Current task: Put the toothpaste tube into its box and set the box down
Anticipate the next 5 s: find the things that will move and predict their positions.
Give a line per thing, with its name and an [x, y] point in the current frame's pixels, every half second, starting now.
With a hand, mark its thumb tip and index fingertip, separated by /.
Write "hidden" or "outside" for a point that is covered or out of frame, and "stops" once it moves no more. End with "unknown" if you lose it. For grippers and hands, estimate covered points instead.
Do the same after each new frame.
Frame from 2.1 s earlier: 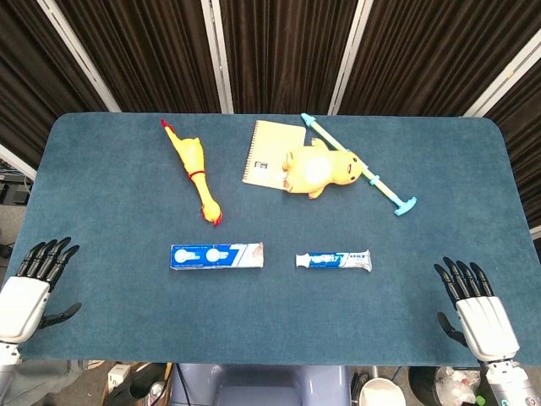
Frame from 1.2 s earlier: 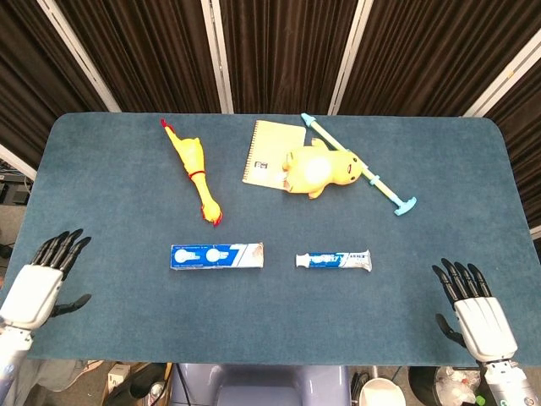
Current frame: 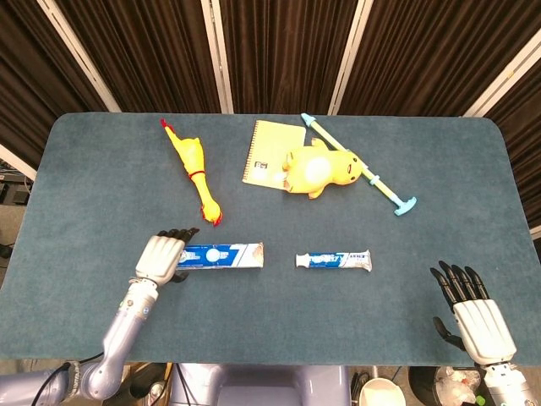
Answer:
blue and white toothpaste box: [216, 256] [216, 255] [213, 250] [202, 240] [199, 237] [198, 235] [198, 234] [200, 234] [215, 231] [236, 233] [247, 235]
toothpaste tube: [334, 261] [334, 261] [334, 261] [334, 261] [334, 261] [334, 260] [336, 258] [336, 252] [339, 215] [355, 188] [347, 206]
left robot hand: [187, 275]/[200, 229] [197, 273]/[207, 237] [196, 269]/[202, 239] [181, 257]/[188, 229] [179, 255]/[184, 226] [178, 253]/[183, 224] [179, 252]/[183, 223] [181, 253]/[185, 224] [197, 249]/[200, 220] [216, 251]/[221, 222] [227, 253]/[232, 224]
right robot hand: [434, 317]/[430, 268] [435, 318]/[431, 269] [433, 315]/[429, 266] [412, 301]/[404, 254] [367, 285]/[353, 245] [350, 274]/[340, 245] [356, 266]/[350, 244] [356, 261]/[352, 243] [364, 222]/[359, 204] [385, 191]/[380, 170] [378, 206]/[368, 189]

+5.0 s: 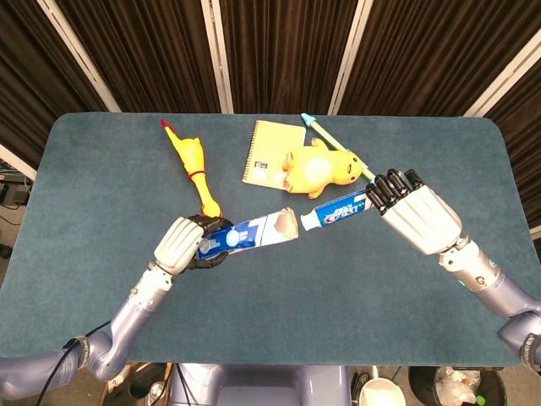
blue and white toothpaste box: [247, 235] [255, 232] [265, 231] [278, 233] [291, 231] [309, 231] [318, 222] [325, 219] [331, 218] [333, 208] [339, 206]
toothpaste tube: [347, 206] [346, 206] [344, 207] [343, 210] [342, 213] [342, 217] [343, 214] [350, 210] [357, 205] [361, 198] [366, 198]
left robot hand: [227, 253]/[232, 224] [234, 250]/[239, 221] [244, 251]/[249, 221] [257, 252]/[261, 222] [271, 252]/[275, 220] [289, 253]/[293, 221] [297, 243]/[301, 211] [303, 239]/[307, 206] [307, 239]/[312, 206] [309, 228]/[310, 195] [313, 228]/[308, 194]
right robot hand: [378, 206]/[368, 189] [376, 205]/[366, 188] [374, 205]/[363, 188] [374, 209]/[363, 192] [374, 212]/[363, 196] [374, 216]/[363, 200] [375, 219]/[363, 202] [384, 213]/[376, 194] [394, 207]/[377, 180] [403, 206]/[384, 175] [411, 203]/[391, 172]

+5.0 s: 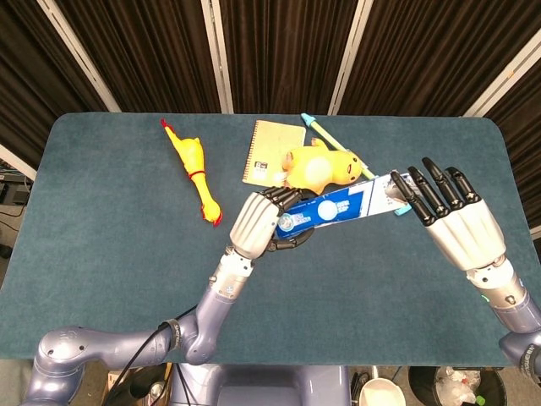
blue and white toothpaste box: [339, 206] [335, 207] [306, 205] [263, 204] [243, 209] [242, 212] [240, 222] [248, 228] [249, 233] [235, 242] [218, 251]
toothpaste tube: [366, 198] [363, 199] [330, 196] [280, 194] [253, 202] [245, 208] [242, 219] [250, 224] [253, 230] [238, 239] [222, 249]
left robot hand: [313, 228]/[308, 194] [307, 228]/[309, 195] [278, 229]/[275, 193] [239, 232]/[228, 194] [222, 239]/[209, 197] [221, 243]/[208, 201] [219, 252]/[210, 207] [219, 253]/[212, 214] [217, 256]/[211, 223] [206, 262]/[204, 234] [196, 268]/[197, 243]
right robot hand: [411, 203]/[391, 172] [415, 200]/[396, 169] [438, 184]/[427, 148] [441, 182]/[432, 144] [435, 184]/[424, 147] [434, 185]/[424, 148] [432, 187]/[421, 150] [431, 189]/[420, 152] [432, 189]/[421, 152] [428, 187]/[418, 150] [420, 187]/[410, 150]

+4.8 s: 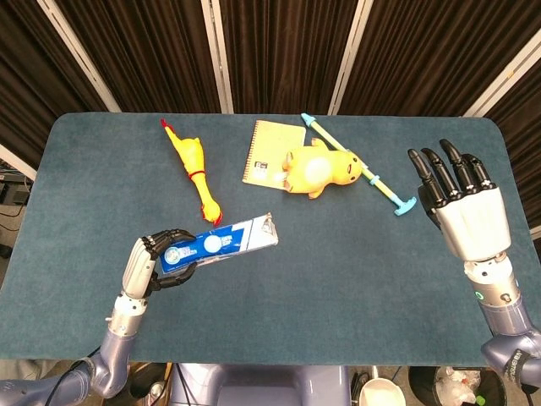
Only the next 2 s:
blue and white toothpaste box: [219, 245] [217, 260] [212, 271] [211, 277] [211, 277]
toothpaste tube: [222, 243] [221, 258] [216, 270] [214, 275] [214, 275]
left robot hand: [195, 263]/[195, 238] [197, 276]/[199, 252] [193, 286]/[195, 262] [191, 303]/[190, 251] [167, 295]/[167, 236]
right robot hand: [420, 187]/[409, 150] [421, 187]/[411, 150] [419, 189]/[409, 152] [418, 189]/[409, 152] [429, 225]/[423, 186]

